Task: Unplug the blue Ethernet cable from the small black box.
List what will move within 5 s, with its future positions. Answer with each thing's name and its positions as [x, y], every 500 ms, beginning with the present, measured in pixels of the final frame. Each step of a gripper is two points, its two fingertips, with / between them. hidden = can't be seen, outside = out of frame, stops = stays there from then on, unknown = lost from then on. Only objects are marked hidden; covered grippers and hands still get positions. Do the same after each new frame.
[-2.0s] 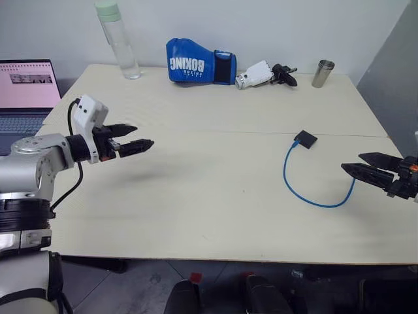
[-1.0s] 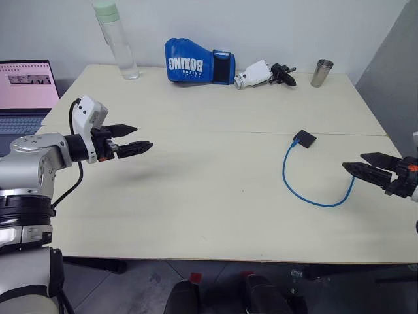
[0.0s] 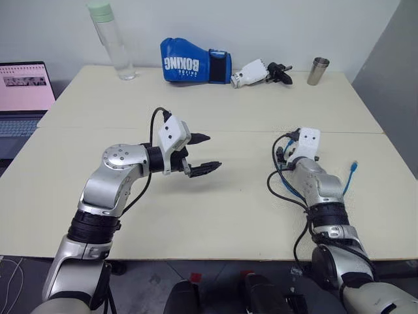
small black box: [305, 139] [305, 139] [297, 135] [268, 132] [245, 132] [231, 128] [233, 129] stops
blue Ethernet cable: [319, 179] [319, 179] [315, 177] [316, 177] [312, 174] [308, 166] stops
left gripper: [210, 138]/[221, 164] [208, 136]/[221, 161] [208, 133]/[221, 158] [206, 119]/[220, 138] [218, 118]/[229, 134] [234, 124]/[239, 138] [238, 131]/[240, 137] stops
right gripper: [299, 140]/[280, 148] [295, 139]/[281, 140] [295, 140]/[290, 142] [278, 138]/[275, 141] [262, 136]/[261, 142] [249, 130]/[248, 136] [250, 132]/[249, 137] [264, 116]/[255, 146] [248, 128]/[242, 143] [247, 132]/[244, 139] [250, 134]/[246, 140]

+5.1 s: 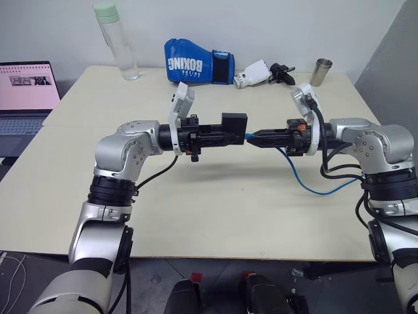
small black box: [234, 129] [235, 130] [236, 131] [236, 131] [236, 131] [236, 131] [236, 131] [236, 132] [236, 131] [225, 127] [208, 123]
blue Ethernet cable: [310, 168] [311, 168] [311, 169] [310, 169] [310, 169] [310, 169] [311, 169] [311, 169] [311, 169] [314, 173] [318, 179]
left gripper: [238, 131]/[240, 137] [238, 132]/[240, 138] [239, 133]/[241, 139] [240, 133]/[242, 139] [240, 133]/[242, 139] [240, 133]/[242, 140] [240, 133]/[242, 140] [240, 133]/[242, 140] [240, 133]/[242, 140] [229, 129]/[231, 135] [214, 125]/[216, 131]
right gripper: [250, 134]/[246, 141] [256, 136]/[253, 143] [260, 137]/[258, 144] [248, 132]/[246, 139] [248, 135]/[246, 143] [249, 136]/[246, 144] [249, 136]/[247, 144] [250, 136]/[247, 144] [251, 136]/[247, 143] [261, 141]/[256, 147] [277, 147]/[270, 153]

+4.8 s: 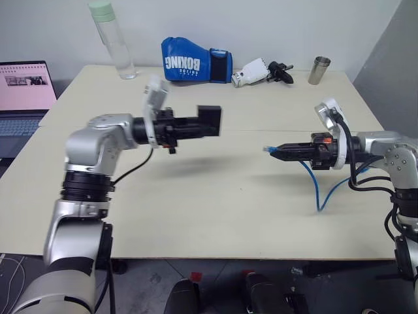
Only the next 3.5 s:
small black box: [209, 121] [208, 125] [206, 130] [200, 130] [182, 124] [176, 140] [179, 145] [179, 145]
left gripper: [214, 123]/[216, 130] [213, 127]/[215, 134] [211, 131]/[214, 138] [204, 131]/[207, 138] [185, 126]/[189, 132] [179, 140]/[185, 144] [167, 143]/[185, 149] [158, 132]/[174, 145]
right gripper: [274, 148]/[270, 154] [281, 145]/[271, 153] [288, 142]/[272, 152] [293, 133]/[273, 145] [270, 130]/[257, 151] [263, 140]/[249, 162] [264, 147]/[249, 167] [274, 156]/[261, 178]

